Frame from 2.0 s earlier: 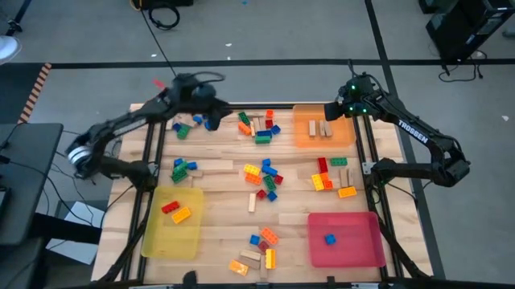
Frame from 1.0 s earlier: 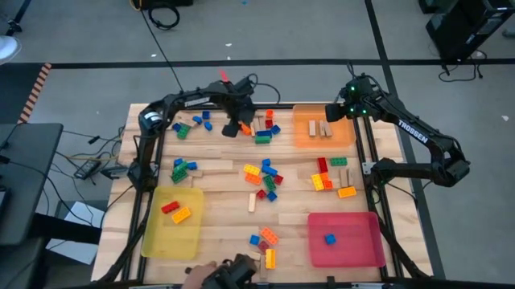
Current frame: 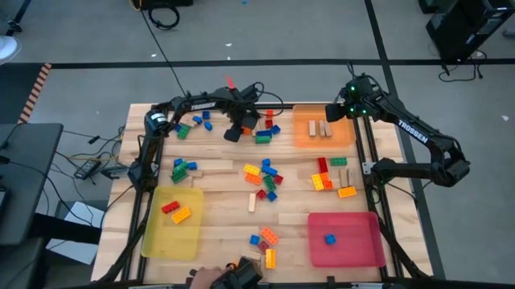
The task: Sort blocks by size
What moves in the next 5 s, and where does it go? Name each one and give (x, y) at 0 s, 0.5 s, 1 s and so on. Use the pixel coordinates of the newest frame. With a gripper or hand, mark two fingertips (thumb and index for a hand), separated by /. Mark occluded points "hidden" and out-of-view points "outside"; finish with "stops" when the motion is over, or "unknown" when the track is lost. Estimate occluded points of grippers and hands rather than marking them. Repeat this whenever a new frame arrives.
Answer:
orange long brick: (245, 128) (244, 129) hidden hidden hidden hidden hidden hidden hidden (172, 197) (172, 197)
hand on the left: (218, 269)/(230, 271) (213, 278)/(225, 277) outside outside outside outside outside outside outside outside outside
robot's left gripper: (246, 128)/(243, 134) (242, 132)/(240, 136) (239, 120)/(240, 124) (213, 130)/(217, 134) (180, 174)/(184, 175) (173, 194)/(174, 198) (169, 197)/(170, 201) (172, 192)/(176, 204) (173, 172)/(179, 183) (174, 143)/(185, 148) (201, 120)/(209, 124)
robot's right gripper: (331, 112)/(338, 111) (331, 112)/(338, 111) (331, 112)/(338, 111) (331, 112)/(338, 111) (331, 113)/(338, 111) (328, 106)/(335, 104) (328, 106)/(335, 104) (328, 104)/(334, 103) stops

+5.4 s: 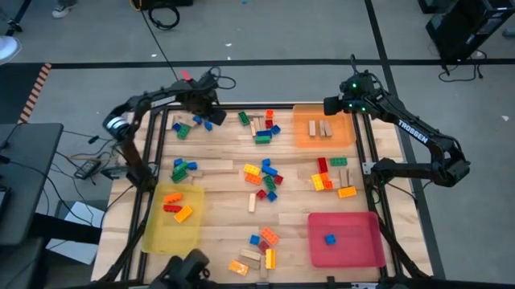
small blue brick: (208, 125) (208, 125) (208, 125) (208, 125) hidden hidden hidden hidden (268, 117) (269, 118) (276, 122)
robot's left gripper: (208, 117)/(216, 121) (203, 121)/(211, 126) (205, 121)/(212, 127) (205, 124)/(211, 129) (210, 126)/(215, 129) (228, 112)/(232, 113) (252, 114)/(256, 115) (263, 114)/(266, 114) stops
robot's right gripper: (328, 104)/(334, 103) (328, 104)/(334, 103) (329, 103)/(335, 103) (329, 103)/(336, 103) (328, 104)/(334, 103) (311, 102)/(316, 99) (292, 108)/(296, 100) (279, 128)/(283, 111) (266, 127)/(271, 109) (262, 125)/(266, 111) (263, 120)/(265, 114)

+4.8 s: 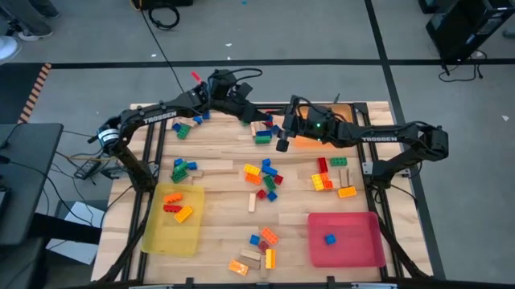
small blue brick: (269, 118) (287, 128) (304, 138) (319, 146) hidden hidden hidden hidden (340, 244) stops
robot's left gripper: (267, 117)/(269, 118) (266, 112)/(269, 114) (264, 105)/(268, 108) (256, 121)/(259, 126) (249, 136)/(251, 144) (233, 139)/(236, 149) (230, 144)/(233, 153) (230, 147)/(233, 156) stops
robot's right gripper: (263, 123)/(265, 113) (266, 118)/(268, 112) (301, 115)/(305, 109) (316, 160)/(319, 157) (337, 200)/(342, 197) (350, 232)/(356, 231) (339, 243)/(344, 241) (337, 242)/(346, 239) (337, 228)/(346, 225) (333, 201)/(342, 198) (340, 192)/(349, 184)

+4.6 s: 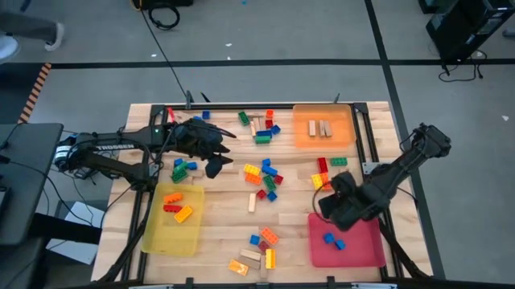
yellow long brick: hidden (347, 192) hidden hidden hidden (347, 193) (344, 190) hidden (284, 132) (274, 129) (264, 129)
robot's left gripper: (230, 152)/(233, 161) (229, 148)/(233, 157) (229, 146)/(234, 154) (235, 141)/(239, 149) (235, 141)/(239, 149) (235, 141)/(239, 149) (235, 141)/(239, 149) (245, 133)/(249, 141) (257, 126)/(263, 138) stops
robot's right gripper: (335, 201)/(344, 197) (343, 191)/(351, 182) (346, 196)/(345, 184) (345, 201)/(344, 187) (342, 206)/(340, 195) (336, 201)/(337, 193) (330, 197)/(332, 189) (299, 152)/(304, 146) (282, 128)/(287, 123) (271, 123)/(276, 118) (261, 126)/(265, 120)

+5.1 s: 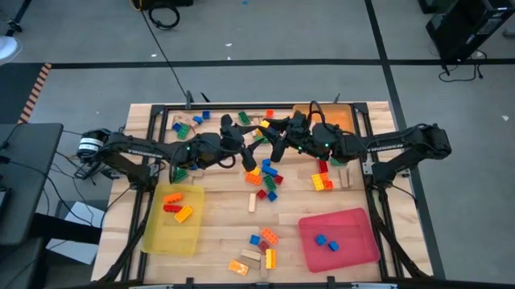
yellow long brick: (262, 129) (254, 132) (251, 131) (248, 129) (222, 148) (202, 162) hidden hidden hidden (191, 217) (191, 217)
robot's left gripper: (258, 126)/(265, 137) (256, 125)/(262, 133) (256, 125)/(260, 131) (254, 126)/(258, 131) (221, 143)/(225, 147) (194, 185)/(199, 188) (187, 214)/(192, 215) (186, 221)/(193, 221) (185, 221)/(193, 222) (181, 214)/(188, 215) (187, 196)/(193, 200)
robot's right gripper: (258, 127)/(262, 120) (251, 131)/(255, 124) (250, 131)/(256, 123) (263, 126)/(271, 114) (287, 135)/(295, 125) (285, 136)/(293, 127) (285, 138)/(293, 128) (285, 141)/(292, 131) (285, 141)/(292, 131) (285, 141)/(291, 131) (282, 137)/(289, 128)

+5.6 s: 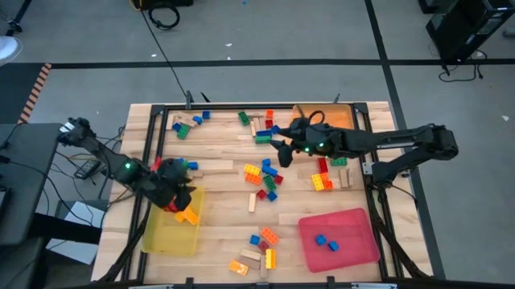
robot's left gripper: (192, 179)/(196, 187) (192, 159)/(195, 168) (200, 143)/(202, 152) (202, 136)/(206, 144) (206, 134)/(210, 141) stops
robot's right gripper: (267, 141)/(274, 132) (260, 150)/(269, 140) (261, 141)/(271, 134) (259, 128)/(268, 123) (263, 123)/(272, 116) (268, 128)/(276, 120) (264, 128)/(273, 120) (266, 130)/(273, 123) (266, 129)/(269, 126) (265, 135)/(267, 132) (263, 127)/(265, 124)

